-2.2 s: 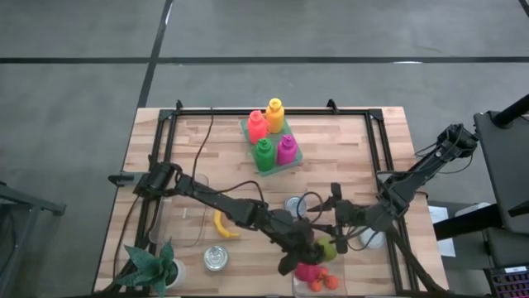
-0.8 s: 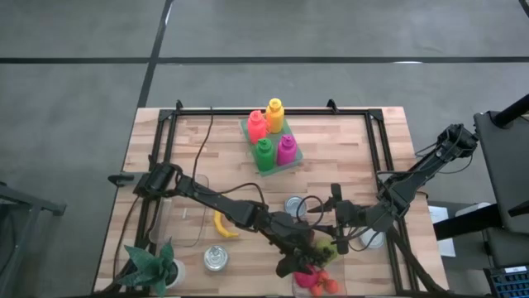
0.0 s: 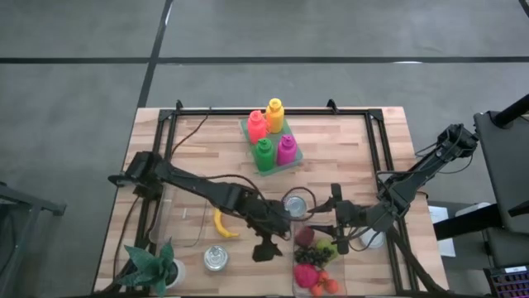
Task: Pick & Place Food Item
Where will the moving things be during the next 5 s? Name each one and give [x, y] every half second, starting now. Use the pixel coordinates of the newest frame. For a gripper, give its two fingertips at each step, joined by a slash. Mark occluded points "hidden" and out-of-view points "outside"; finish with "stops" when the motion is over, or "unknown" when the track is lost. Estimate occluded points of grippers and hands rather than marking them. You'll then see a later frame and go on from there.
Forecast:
yellow banana: [219, 220] [219, 220] [219, 220] [219, 220] [219, 220] [218, 221] [217, 221] [214, 222] [207, 221] [195, 217] [183, 213]
robot's left gripper: [285, 236]/[282, 255] [247, 205]/[252, 220] [225, 191]/[236, 199] [219, 197]/[230, 205] [212, 202]/[222, 213] [216, 201]/[224, 213] [217, 201]/[225, 212] [220, 205]/[222, 208] [222, 205]/[224, 208] [229, 197]/[231, 200] [193, 188]/[196, 191]

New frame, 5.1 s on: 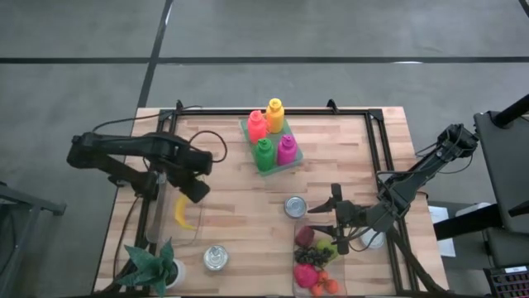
yellow banana: [180, 212] [184, 210] [188, 208] [233, 220] [265, 229] [285, 239] [304, 250] [313, 259] [316, 266] [318, 273] [319, 274]
robot's left gripper: [187, 188]/[189, 191] [177, 192]/[180, 194] [191, 185]/[193, 188] [240, 192]/[241, 196] [254, 213]/[253, 218] [284, 229]/[283, 234] [301, 238]/[300, 242] [309, 246]/[309, 250] [315, 249]/[315, 254] [316, 243]/[317, 260] [319, 241]/[319, 259]

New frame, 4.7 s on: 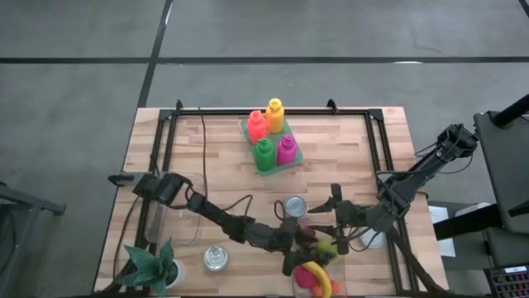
robot's left gripper: [319, 242]/[319, 260] [318, 245]/[317, 265] [310, 252]/[305, 272] [299, 243]/[295, 263] [279, 217]/[272, 241] [230, 183]/[223, 205] [228, 182]/[221, 204] [229, 183]/[222, 205] [230, 185]/[224, 206] [230, 187]/[225, 207] [231, 189]/[226, 209]

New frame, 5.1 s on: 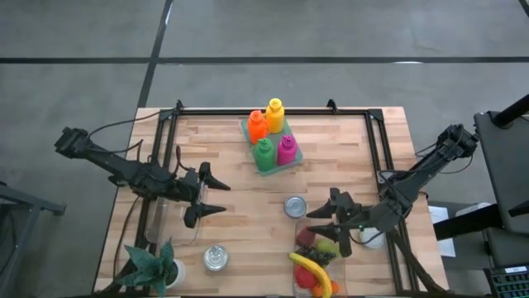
yellow banana: [317, 272] [317, 272] [317, 272] [317, 272] [317, 272] [318, 272] [320, 271] [321, 268] [326, 261] [334, 259] [338, 262]
robot's right gripper: [308, 227]/[307, 216] [305, 247]/[304, 233] [302, 256]/[307, 243] [301, 269]/[306, 257] [304, 269]/[308, 257] [301, 269]/[305, 258] [301, 268]/[303, 261] [302, 266]/[303, 262] [314, 243]/[317, 240] [327, 243]/[331, 242] [334, 247]/[338, 246]

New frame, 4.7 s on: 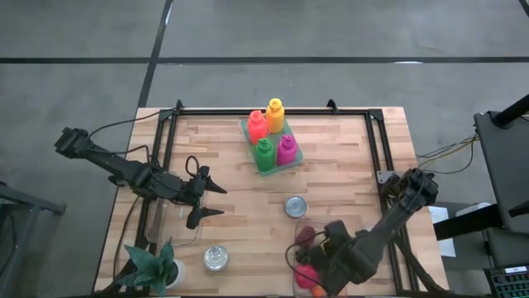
robot's right gripper: [331, 245]/[335, 243] [335, 246]/[338, 245] [324, 244]/[327, 242] [323, 244]/[327, 242] [318, 248]/[330, 242] [310, 234]/[323, 226] [302, 224]/[311, 210] [317, 215]/[321, 194] [296, 237]/[295, 212] [283, 238]/[279, 216] [275, 221]/[274, 201]

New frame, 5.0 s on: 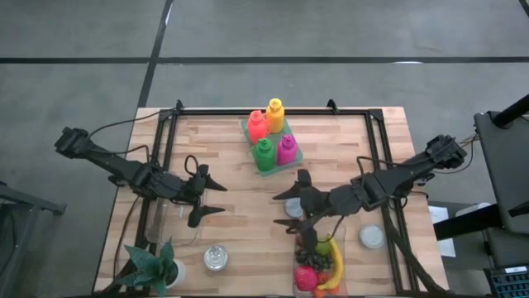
robot's left gripper: [227, 190]/[225, 210] [227, 186]/[224, 206] [224, 176]/[225, 195] [229, 182]/[233, 191] [233, 179]/[238, 187] [248, 179]/[253, 190] [257, 170]/[262, 182] [261, 179]/[263, 196] [269, 194]/[272, 210] [277, 195]/[278, 212] [277, 194]/[278, 211]
robot's right gripper: [275, 221]/[274, 201] [275, 221]/[275, 202] [272, 215]/[273, 196] [287, 213]/[287, 195] [308, 206]/[307, 187] [314, 204]/[314, 185] [316, 202]/[316, 185] [321, 194]/[324, 179] [321, 204]/[322, 190] [317, 204]/[318, 190] [315, 212]/[315, 199]

